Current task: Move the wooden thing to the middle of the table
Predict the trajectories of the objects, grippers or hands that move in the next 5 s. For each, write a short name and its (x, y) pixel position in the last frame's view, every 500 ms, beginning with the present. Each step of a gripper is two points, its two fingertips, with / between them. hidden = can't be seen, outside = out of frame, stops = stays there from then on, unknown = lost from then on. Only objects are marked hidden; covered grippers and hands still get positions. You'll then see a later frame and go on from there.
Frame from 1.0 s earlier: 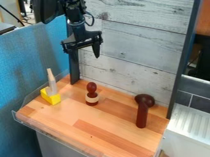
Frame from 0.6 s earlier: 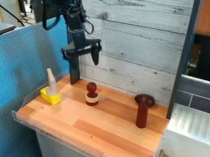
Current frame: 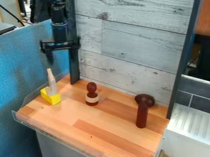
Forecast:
light wooden block: (52, 84) (52, 84) (52, 84) (52, 84) (52, 84) (53, 82) (59, 75) (78, 87) (101, 104) (106, 113) (106, 112)
black robot gripper: (52, 64)/(74, 61) (43, 67)/(65, 64) (40, 69)/(61, 65) (41, 78)/(61, 74) (44, 83)/(60, 80) (50, 79)/(58, 78) (54, 72)/(62, 70) (72, 83)/(80, 82) (96, 101)/(104, 103) (100, 108)/(107, 111) (99, 108)/(109, 111)

